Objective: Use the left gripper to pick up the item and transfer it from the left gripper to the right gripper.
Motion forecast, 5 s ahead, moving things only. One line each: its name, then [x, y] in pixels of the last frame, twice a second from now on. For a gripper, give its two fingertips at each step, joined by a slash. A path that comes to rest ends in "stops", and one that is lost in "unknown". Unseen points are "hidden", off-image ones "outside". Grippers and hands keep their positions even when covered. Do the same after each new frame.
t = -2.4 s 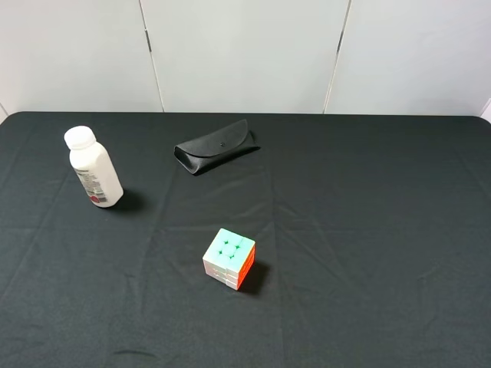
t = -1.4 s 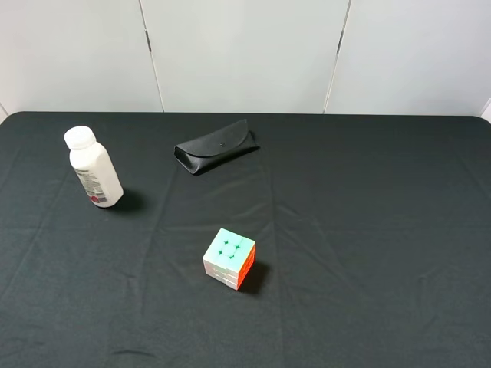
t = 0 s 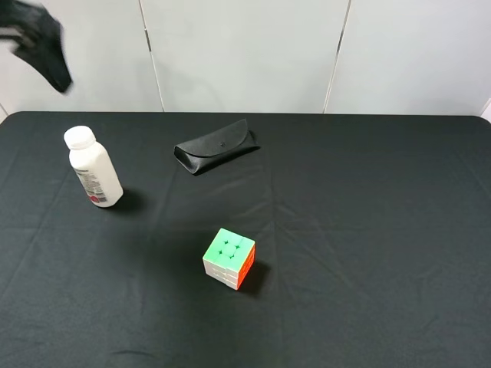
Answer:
white plastic bottle: [94, 168] [94, 168] [94, 168] [94, 168] [95, 168] [97, 168] [96, 164] [97, 121] [160, 93] [215, 99] [265, 115]
left gripper: [0, 83]/[66, 90] [34, 137]/[99, 146] [56, 159]/[114, 169] [68, 167]/[120, 179] [76, 164]/[118, 174] [83, 163]/[111, 170] [82, 159]/[110, 166] [78, 110]/[111, 116] [140, 91]/[172, 77] [191, 93]/[226, 81] [242, 110]/[272, 90]

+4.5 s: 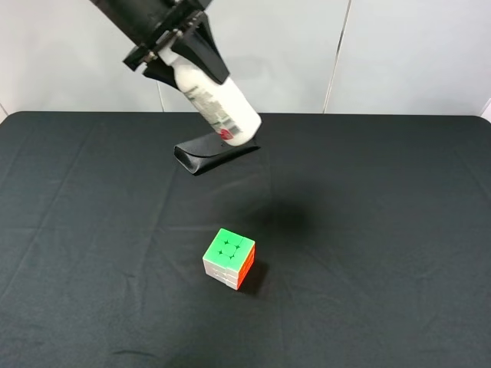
white plastic bottle: [213, 98] [263, 114] [272, 126] [272, 127] [273, 123] [274, 121] [274, 121] [274, 121] [274, 120] [274, 118] [274, 115]
left gripper: [189, 93]/[224, 81] [240, 109]/[270, 90] [248, 122]/[279, 102] [249, 123]/[279, 103] [250, 122]/[281, 101] [251, 120]/[282, 99] [251, 120]/[282, 99] [251, 120]/[282, 99] [251, 119]/[283, 97] [252, 119]/[284, 94] [250, 122]/[289, 83]
right gripper: outside outside outside [459, 171]/[489, 119] [363, 167]/[398, 111] [285, 162]/[323, 105] [270, 159]/[308, 106] [263, 159]/[302, 108] [266, 152]/[294, 114] [267, 147]/[290, 116] [268, 146]/[291, 115]

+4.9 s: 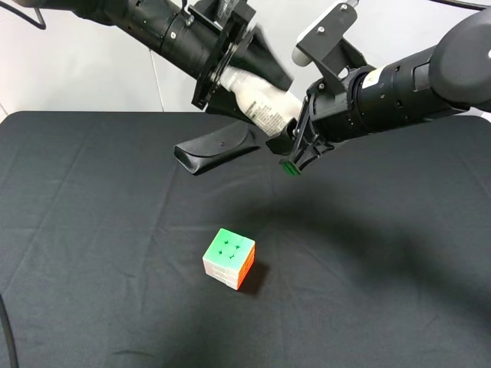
white plastic bottle: [274, 115] [273, 114] [273, 113] [273, 113] [273, 113] [273, 115] [274, 119] [275, 123] [275, 125] [277, 129] [317, 140]
left gripper: [252, 122]/[289, 86] [246, 120]/[286, 76] [231, 105]/[270, 54] [161, 60]/[199, 17] [105, 33]/[147, 0] outside outside outside outside outside outside
right gripper: [268, 146]/[291, 115] [267, 146]/[290, 115] [267, 146]/[290, 115] [267, 146]/[290, 115] [267, 146]/[290, 115] [267, 148]/[290, 117] [267, 152]/[290, 122] [268, 156]/[291, 125] [268, 158]/[291, 128] [268, 162]/[291, 131] [306, 169]/[333, 141]

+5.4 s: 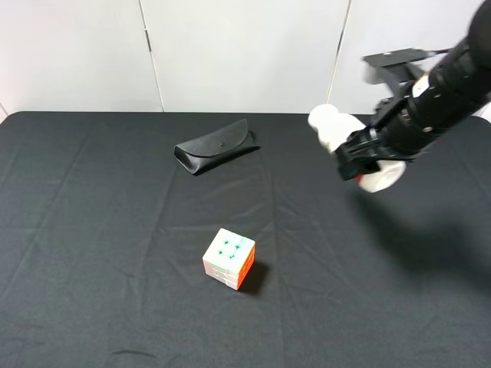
white plastic bottle: [357, 149] [361, 175] [362, 192] [360, 195] [358, 199] stops
right gripper: [343, 176]/[374, 149] [348, 197]/[376, 176] [350, 211]/[377, 194] [348, 214]/[375, 196] [340, 215]/[382, 200] [351, 197]/[400, 182] [373, 173]/[430, 159] [420, 182]/[476, 168] [462, 247]/[489, 230] outside outside

